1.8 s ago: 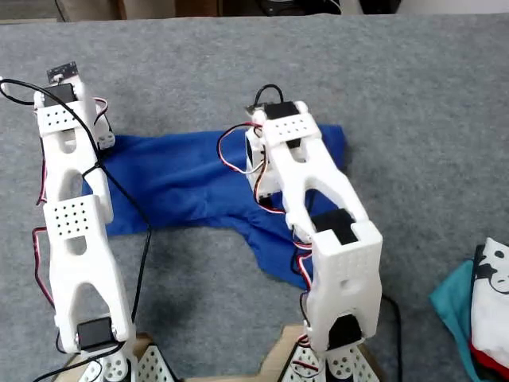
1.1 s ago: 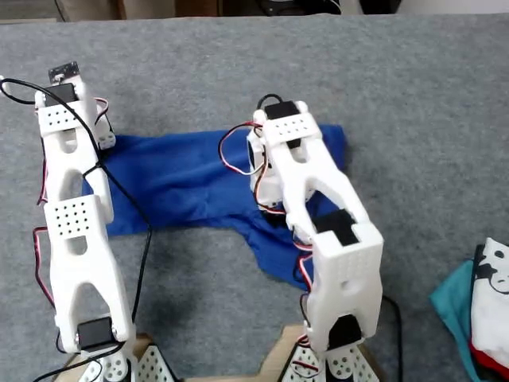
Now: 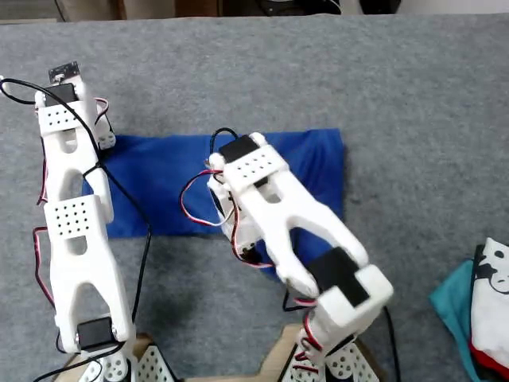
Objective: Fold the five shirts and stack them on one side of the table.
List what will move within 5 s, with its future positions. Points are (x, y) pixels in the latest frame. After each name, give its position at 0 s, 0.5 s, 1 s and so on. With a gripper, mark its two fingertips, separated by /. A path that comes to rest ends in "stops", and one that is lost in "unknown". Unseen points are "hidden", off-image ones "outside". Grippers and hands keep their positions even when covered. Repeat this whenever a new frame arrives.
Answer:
left gripper: (107, 161)/(99, 163) (107, 161)/(99, 163) (107, 161)/(99, 163) (107, 158)/(98, 160) (107, 154)/(98, 157) (107, 152)/(98, 155) (108, 150)/(99, 152) (95, 141)/(86, 144) (83, 148)/(73, 152) (101, 190)/(89, 193) (101, 199)/(91, 201)
right gripper: (254, 259)/(262, 254) (271, 232)/(279, 227) (274, 249)/(282, 244) (283, 209)/(294, 206) (293, 169)/(306, 167) (303, 159)/(316, 157) (313, 148)/(326, 148) (294, 143)/(307, 140) (262, 143)/(276, 137) (271, 141)/(283, 136) (271, 144)/(281, 140)

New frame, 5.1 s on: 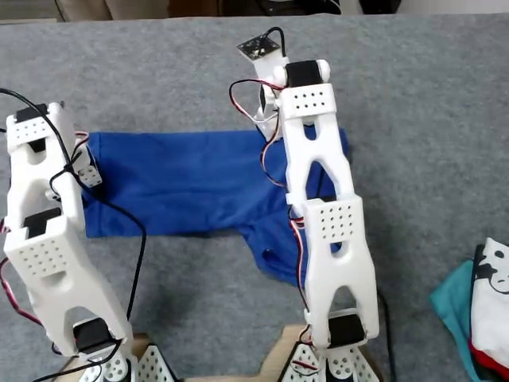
left gripper: (100, 199)/(91, 201) (95, 199)/(87, 201) (93, 192)/(84, 194) (91, 184)/(82, 187) (94, 174)/(85, 177) (106, 160)/(97, 164) (118, 146)/(108, 150) (114, 140)/(104, 144) (111, 134)/(100, 138) (111, 149)/(99, 152) (107, 157)/(96, 160)
right gripper: (271, 145)/(281, 141) (271, 145)/(281, 141) (271, 145)/(281, 141) (271, 145)/(281, 141) (280, 146)/(289, 142) (301, 150)/(310, 146) (322, 154)/(332, 150) (326, 143)/(337, 140) (331, 132)/(342, 129) (317, 150)/(330, 146) (319, 178)/(330, 174)

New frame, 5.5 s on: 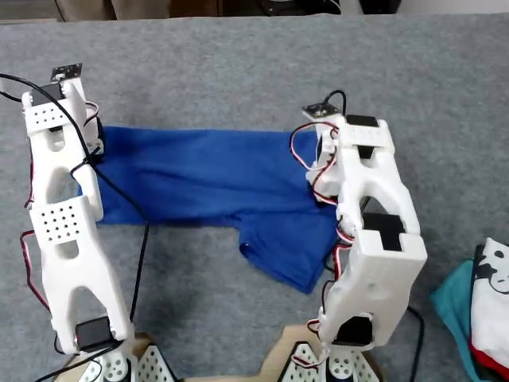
blue shirt: (224, 189) (224, 189) (224, 189) (224, 189) (224, 189) (224, 189) (223, 188) (218, 182) (214, 178) stops
left gripper: (102, 165)/(92, 168) (99, 153)/(88, 156) (98, 151)/(85, 154) (103, 178)/(88, 182) (106, 193)/(91, 197) (103, 194)/(91, 198) stops
right gripper: (321, 206)/(331, 203) (302, 214)/(313, 205) (287, 237)/(299, 221) (282, 270)/(291, 248) (283, 282)/(289, 262) (283, 278)/(288, 265) (282, 270)/(286, 261) (286, 235)/(290, 226) (287, 205)/(291, 196) (283, 192)/(287, 184) (280, 185)/(284, 173)

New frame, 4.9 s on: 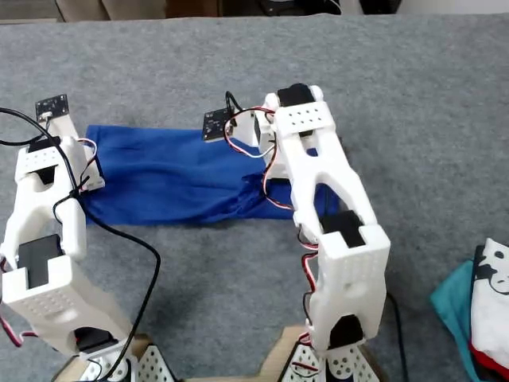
left gripper: (101, 194)/(90, 198) (101, 194)/(90, 198) (101, 194)/(90, 198) (101, 194)/(90, 198) (101, 194)/(90, 198) (99, 190)/(86, 195) (94, 178)/(78, 185) (89, 166)/(69, 176) (93, 171)/(72, 180) (96, 178)/(79, 184) (100, 183)/(89, 188)
right gripper: (280, 182)/(284, 174) (284, 191)/(289, 171) (283, 222)/(290, 201) (281, 199)/(286, 181) (279, 181)/(284, 166) (284, 175)/(290, 161) (297, 171)/(304, 158) (310, 168)/(319, 156) (318, 165)/(327, 154) (325, 171)/(334, 159) (332, 182)/(342, 170)

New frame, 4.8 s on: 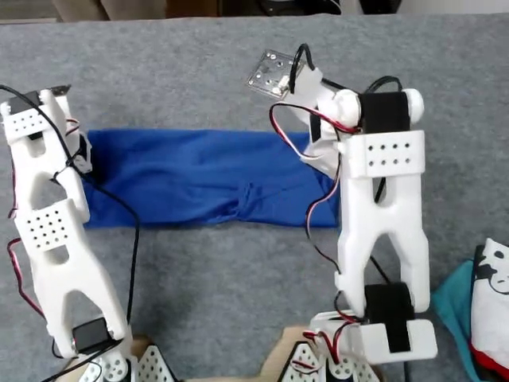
blue shirt: (212, 177) (214, 180) (196, 181) (173, 181) (213, 181) (224, 179) (227, 176) (233, 179) stops
left gripper: (96, 180)/(83, 185) (101, 187)/(92, 190) (92, 174)/(83, 177) (80, 156)/(72, 159) (197, 162)/(188, 162) (256, 174)/(248, 170) (269, 162)/(261, 159) (291, 169)/(275, 167) (256, 145)/(235, 145) (199, 160)/(181, 160) (185, 169)/(170, 169)
right gripper: (330, 177)/(340, 165) (337, 195)/(346, 183) (376, 226)/(387, 215) (424, 259)/(436, 249) (439, 280)/(452, 271) (445, 283)/(458, 274) (445, 283)/(458, 274) (444, 284)/(457, 274) (434, 280)/(446, 271) (348, 245)/(359, 232) (294, 207)/(304, 195)

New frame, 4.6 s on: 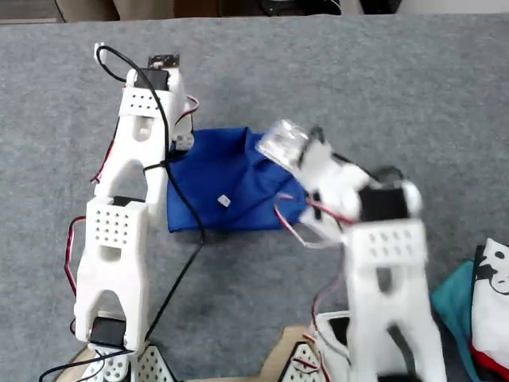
right gripper: (328, 236)/(338, 223) (285, 200)/(295, 189) (265, 170)/(274, 161) (278, 150)/(285, 144) (276, 133)/(285, 126) (261, 146)/(271, 137) (255, 172)/(264, 164) (272, 192)/(281, 184) (288, 212)/(297, 204) (289, 214)/(298, 205) (280, 204)/(289, 195)

